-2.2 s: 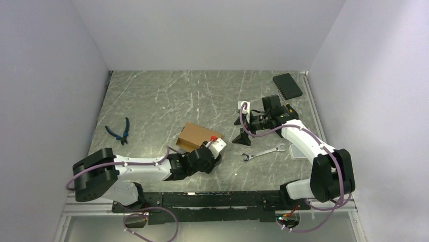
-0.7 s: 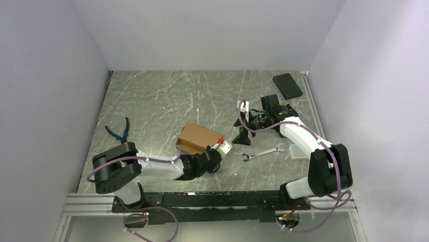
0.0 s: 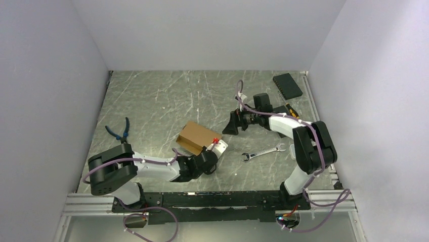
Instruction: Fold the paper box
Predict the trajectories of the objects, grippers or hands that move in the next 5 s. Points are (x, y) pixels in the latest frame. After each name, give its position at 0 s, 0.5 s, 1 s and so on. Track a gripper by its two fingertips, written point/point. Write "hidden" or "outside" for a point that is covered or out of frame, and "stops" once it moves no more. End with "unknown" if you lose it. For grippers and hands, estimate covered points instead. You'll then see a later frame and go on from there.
robot's left gripper: (212, 157)/(212, 157) (211, 158)/(211, 158) (208, 158)/(208, 158) (208, 159)/(208, 159) (207, 159)/(207, 159) (207, 158)/(207, 158) (206, 158)/(206, 158) (206, 156)/(209, 158) (201, 156)/(205, 157) (193, 173)/(193, 173) (199, 162)/(199, 162)
robot's right gripper: (222, 132)/(229, 126) (217, 138)/(223, 136) stops

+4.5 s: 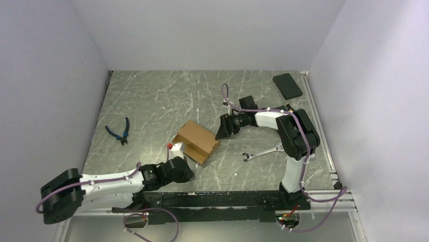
brown cardboard box: (196, 142) (198, 140) (199, 139) (199, 138) (198, 138) (200, 136) (201, 134) stops
robot's left gripper: (194, 174)/(194, 174) (198, 161)/(198, 161) (201, 157)/(204, 156) (188, 156)/(196, 156) (171, 155)/(171, 155) (176, 137)/(182, 132) (171, 141)/(181, 133) (174, 134)/(183, 124) (183, 125)/(186, 121) (185, 121)/(187, 120) (182, 133)/(189, 127)
robot's right gripper: (215, 139)/(221, 136) (215, 139)/(221, 136) (215, 139)/(221, 136) (215, 139)/(221, 136) (215, 139)/(221, 136) (215, 138)/(221, 136) (215, 139)/(221, 135) (211, 131)/(217, 128) (205, 127)/(207, 127) (205, 127)/(207, 126) (211, 130)/(216, 129)

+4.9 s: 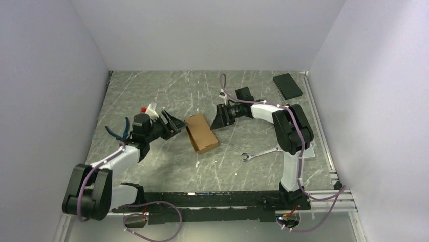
brown cardboard box: (202, 133) (202, 132) (203, 131) (204, 131) (204, 130) (205, 130) (207, 131) (210, 130) (213, 127) (217, 125) (218, 124)
robot's left gripper: (181, 130)/(187, 124) (189, 151)/(199, 145) (203, 144)/(203, 144) (191, 140)/(201, 135) (184, 144)/(195, 137) (190, 131)/(196, 126) (196, 129)/(197, 129) (188, 139)/(197, 132) (194, 137)/(200, 131) (207, 130)/(212, 126) (198, 134)/(204, 131)
robot's right gripper: (210, 129)/(215, 127) (213, 135)/(217, 134) (214, 133)/(215, 133) (216, 132)/(220, 129) (216, 130)/(221, 128) (214, 133)/(218, 132) (214, 131)/(219, 130) (218, 129)/(219, 130) (222, 128)/(223, 129) (224, 130)/(225, 131) (232, 115)/(238, 116)

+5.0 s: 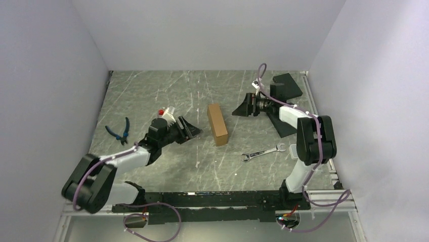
robot's left gripper: (196, 135)/(202, 131) (187, 143)/(196, 137) (193, 147)/(202, 140) (199, 139)/(208, 133) (199, 122)/(200, 121) (209, 133)/(209, 133) (208, 137)/(209, 136) (203, 135)/(204, 134) (206, 121)/(208, 120) (172, 110)/(184, 104) (158, 118)/(171, 117)
robot's right gripper: (232, 114)/(239, 113) (223, 125)/(228, 125) (226, 126)/(228, 126) (235, 125)/(239, 125) (235, 120)/(235, 120) (233, 126)/(233, 126) (231, 132)/(231, 132) (237, 128)/(237, 128) (227, 118)/(228, 118) (262, 103)/(275, 95) (281, 107)/(303, 98)

